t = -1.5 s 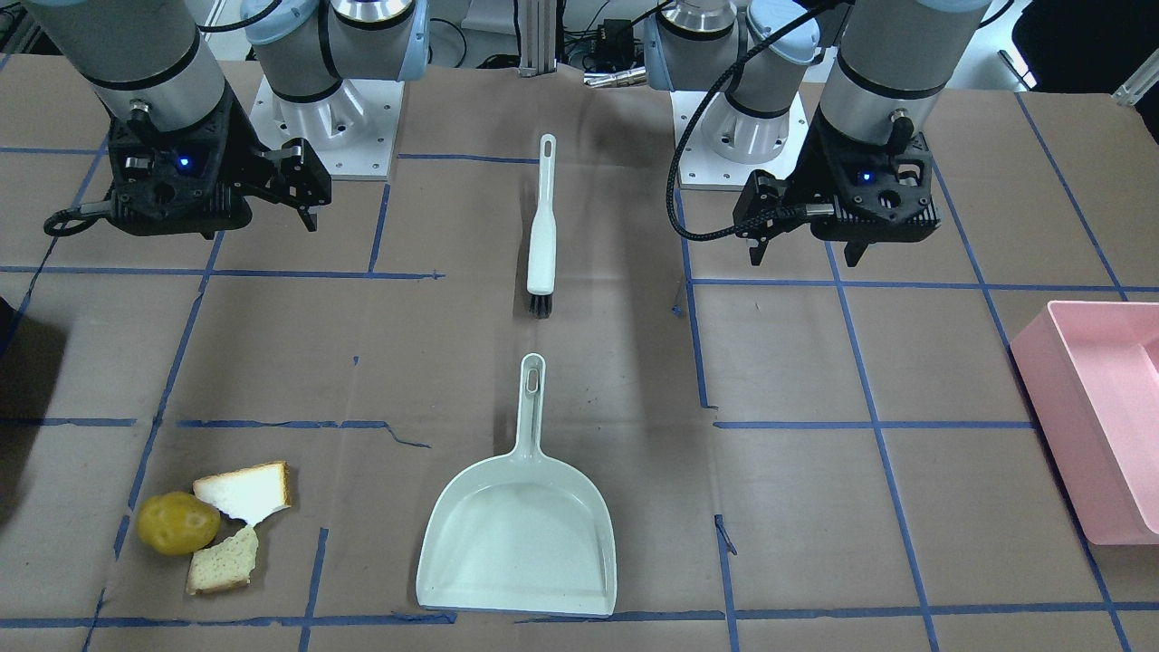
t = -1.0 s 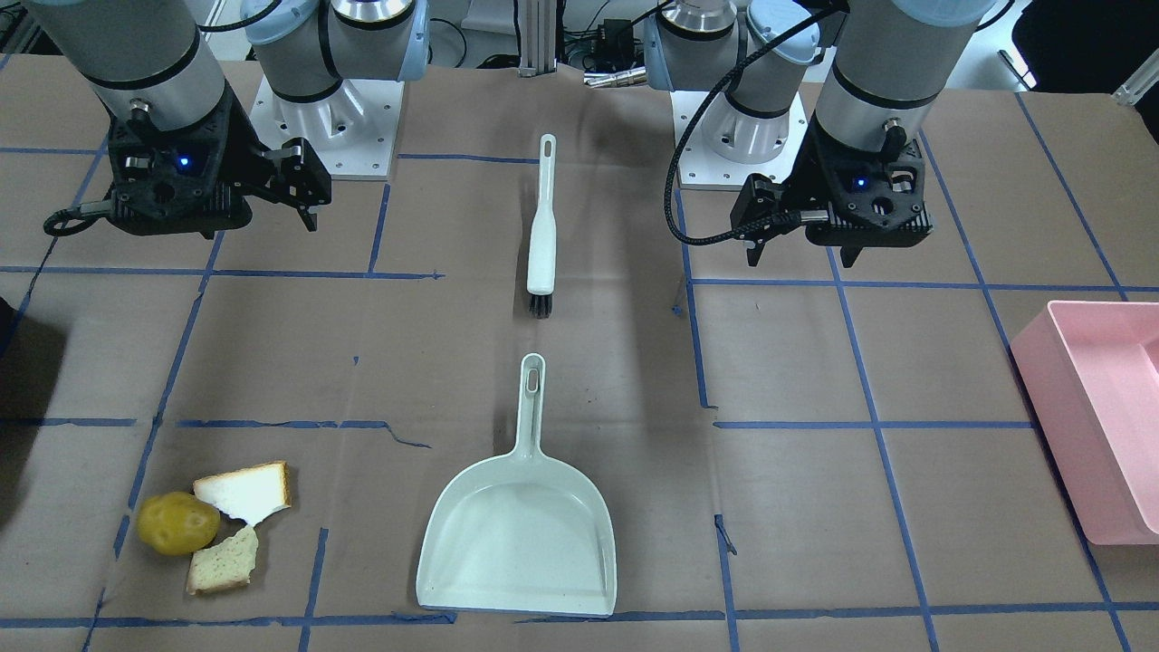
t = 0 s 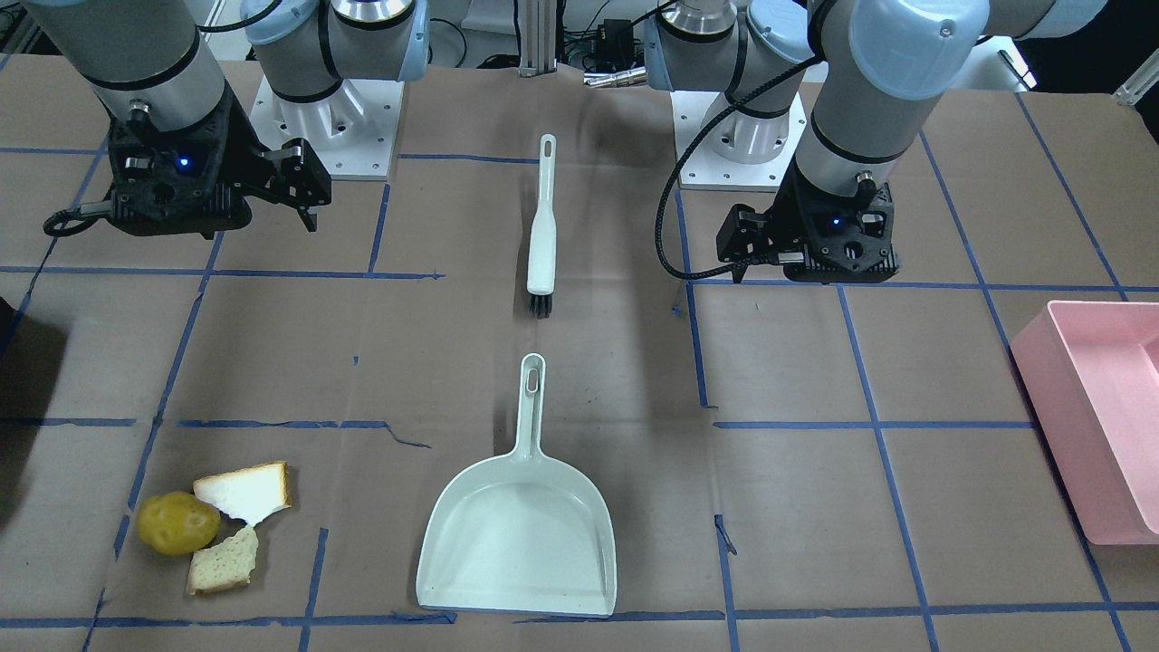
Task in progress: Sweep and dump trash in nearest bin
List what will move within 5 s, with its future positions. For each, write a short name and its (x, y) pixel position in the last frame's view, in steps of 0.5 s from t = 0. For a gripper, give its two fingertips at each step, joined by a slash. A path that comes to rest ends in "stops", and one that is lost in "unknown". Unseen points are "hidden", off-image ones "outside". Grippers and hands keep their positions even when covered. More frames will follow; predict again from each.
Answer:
robot's left gripper: (820, 277)/(740, 277) (814, 278)/(734, 276) (766, 263)/(690, 263) (678, 238)/(608, 241) (611, 202)/(548, 203) (598, 198)/(538, 194) (589, 198)/(531, 191) (579, 190)/(522, 182) (568, 181)/(514, 173) (575, 187)/(523, 182) (570, 189)/(526, 184)

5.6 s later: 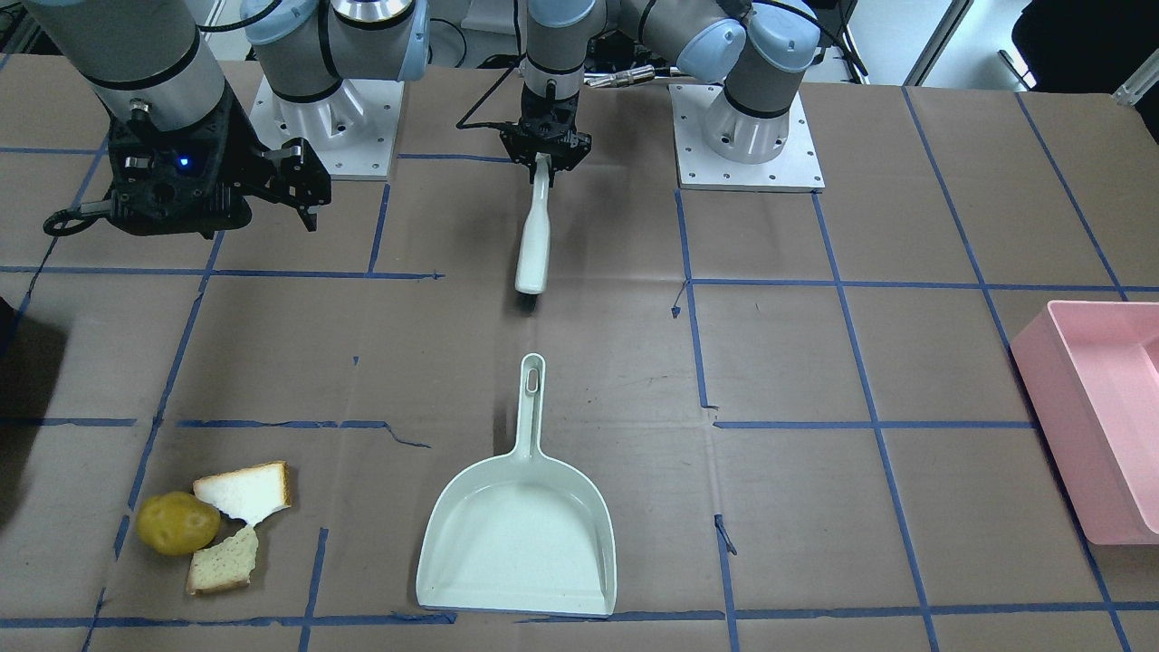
white hand brush with black bristles: (538, 226) (538, 224) (563, 231) (633, 256) (703, 281) (749, 304) (746, 323) (742, 341) (723, 346) stops
robot's left gripper: (552, 184)/(531, 181) (546, 178)/(531, 176) (576, 181)/(560, 179) (632, 200)/(615, 201) (702, 217)/(683, 218) (758, 219)/(736, 219) (760, 247)/(739, 246) (739, 257)/(719, 256) stops
robot's right gripper: (311, 226)/(217, 233) (311, 227)/(217, 233) (311, 226)/(217, 233) (314, 226)/(220, 233) (318, 238)/(225, 245) (335, 290)/(243, 296) (419, 335)/(329, 345) (508, 385)/(426, 391) (545, 408)/(468, 411) (565, 411)/(492, 413) (562, 419)/(492, 421)

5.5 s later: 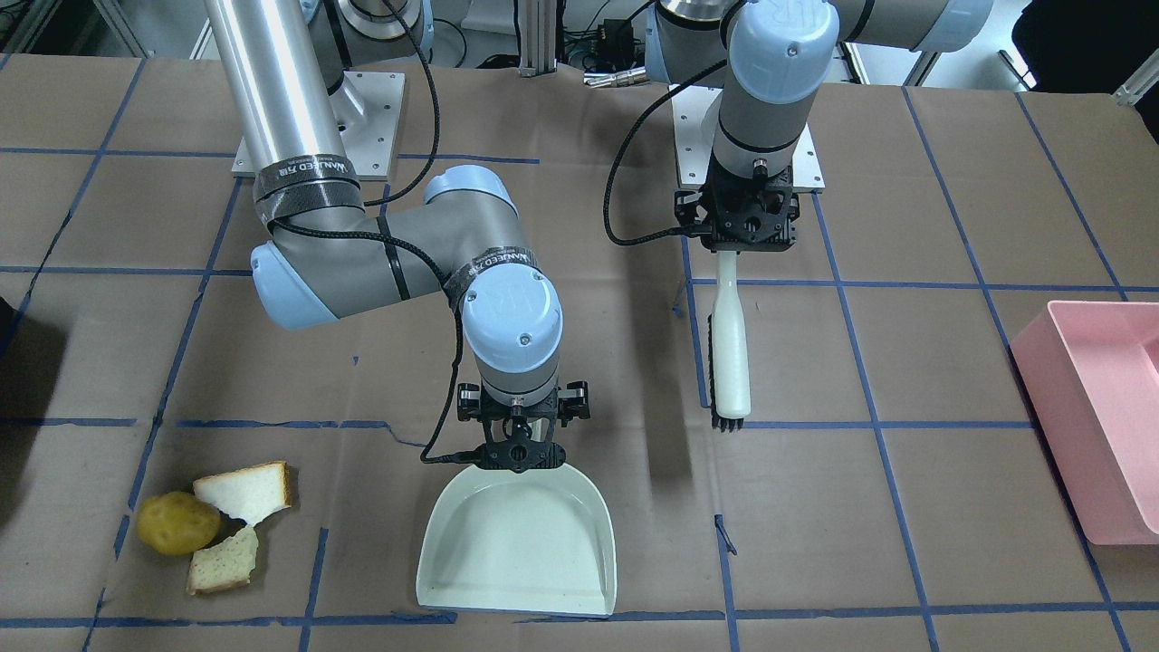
white hand brush with black bristles: (728, 333) (728, 334) (728, 335) (728, 335) (728, 334) (727, 335) (723, 339) (720, 342) (712, 342) (705, 342) (660, 356)
pale green dustpan: (520, 516) (520, 516) (520, 516) (521, 515) (517, 516) (498, 517) (453, 513) (388, 505) (258, 474) (129, 443) (46, 430)
robot's left gripper: (734, 248)/(715, 248) (734, 250)/(714, 250) (734, 251)/(715, 250) (734, 251)/(714, 250) (733, 250)/(714, 249) (732, 250)/(713, 249) (729, 255)/(709, 255) (728, 257)/(708, 257) (726, 258)/(707, 258) (720, 257)/(701, 256) (690, 269)/(671, 266)
robot's right gripper: (561, 420)/(492, 420) (558, 423)/(494, 423) (549, 424)/(501, 424) (541, 425)/(508, 425) (535, 425)/(512, 425) (522, 416)/(497, 416) (475, 400)/(447, 401) (350, 388)/(320, 394) (176, 369)/(143, 384) (3, 331)/outside outside

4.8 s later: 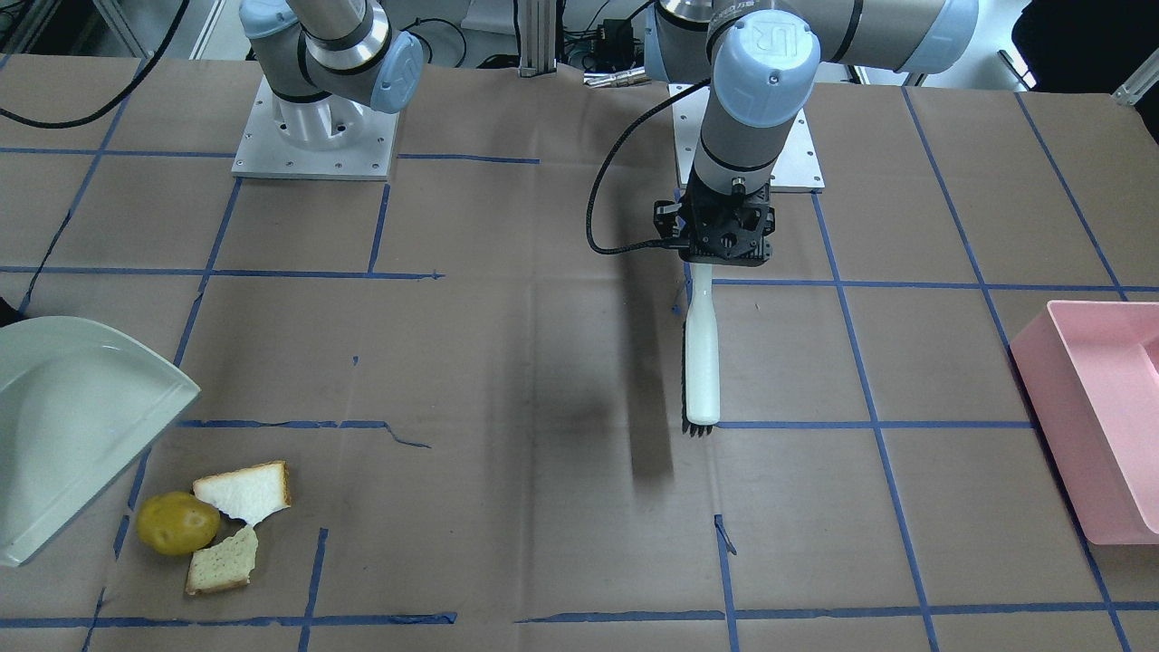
white hand brush with black bristles: (701, 342) (598, 376) (496, 410) (393, 443) (330, 467) (302, 476) (295, 476) (282, 473) (228, 452) (197, 443) (172, 437)
pale green dustpan: (51, 424) (40, 441) (29, 457) (18, 474) (39, 490) (50, 498) (55, 501) stops
yellow potato: (177, 523) (177, 523) (177, 523) (177, 523) (177, 523) (177, 523) (177, 523) (171, 522) (128, 516) (101, 506) (79, 496)
larger white bread piece: (244, 493) (244, 493) (244, 493) (244, 493) (244, 493) (244, 492) (243, 491) (232, 487) (158, 459) (144, 453) (148, 453)
smaller bread piece: (223, 561) (223, 561) (223, 561) (223, 561) (223, 561) (222, 562) (222, 563) (215, 562) (174, 556) (152, 554) (134, 553)
robot's left gripper: (706, 259)/(687, 258) (644, 294)/(625, 291) (547, 330)/(529, 325) (436, 365)/(417, 360) (366, 403)/(348, 399) (353, 416)/(335, 412) (336, 421)/(317, 418) (326, 409)/(308, 406) (272, 386)/(253, 382) (211, 367)/(191, 360) (179, 358)/(158, 351)

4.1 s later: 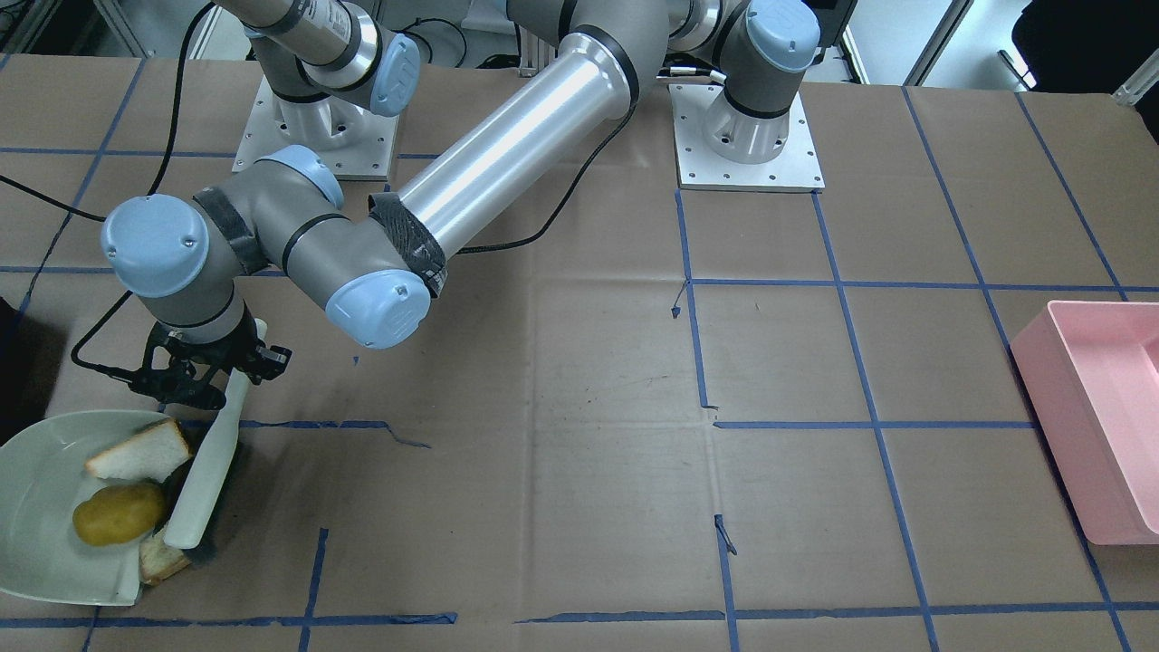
white hand brush with black bristles: (215, 447) (191, 441) (167, 435) (153, 427) (169, 411) (185, 394) (198, 387) (199, 409) (200, 431) (218, 431) (254, 410)
yellow potato: (118, 514) (96, 504) (74, 493) (59, 485) (64, 482) (69, 480) (73, 478) stops
larger white bread piece: (141, 453) (145, 453) (149, 453) (154, 453) (160, 455) (166, 457) (171, 458) (173, 459) (175, 460) stops
smaller bread piece: (165, 554) (148, 554) (131, 553) (118, 552) (118, 549) (119, 547) (120, 545) stops
robot's left gripper: (258, 380)/(238, 375) (202, 366)/(182, 359) (174, 353)/(152, 346) (196, 347)/(173, 342) (218, 320)/(196, 316) (232, 306)/(209, 302) (222, 308)/(198, 304) (205, 337)/(181, 330) (241, 377)/(218, 371) (317, 363)/(295, 361) (318, 346)/(297, 345)

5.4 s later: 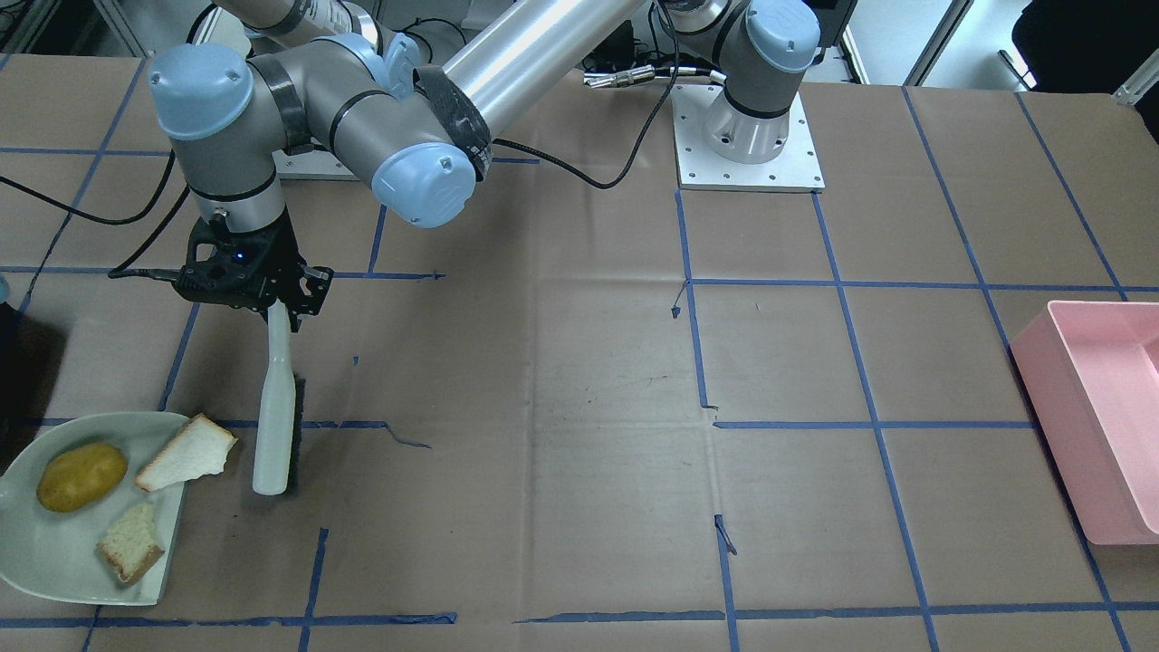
white hand brush with black bristles: (279, 395) (239, 384) (194, 382) (146, 384) (154, 393) (164, 401) (224, 393) (331, 367) (410, 320) (484, 270) (529, 239)
pale green dustpan: (72, 503) (75, 503) (81, 503) (89, 502) stops
yellow potato: (81, 476) (84, 475) (81, 483) (74, 496) (79, 498) (83, 501) (85, 502) (85, 503) (81, 503) stops
larger white bread piece: (186, 455) (180, 453) (160, 450) (133, 446) (136, 454) (139, 463) (142, 468) stops
smaller bread piece: (130, 543) (134, 541) (140, 540) (147, 540) (152, 542) (157, 544) (159, 544) (158, 542) (154, 542) stops
robot's left gripper: (299, 331)/(279, 330) (258, 319)/(238, 317) (203, 314)/(183, 310) (156, 310)/(143, 307) (154, 324)/(145, 323) (155, 326)/(146, 324) (233, 327)/(224, 325) (336, 298)/(327, 297) (443, 239)/(435, 238) (512, 194)/(505, 194) (533, 186)/(527, 186)

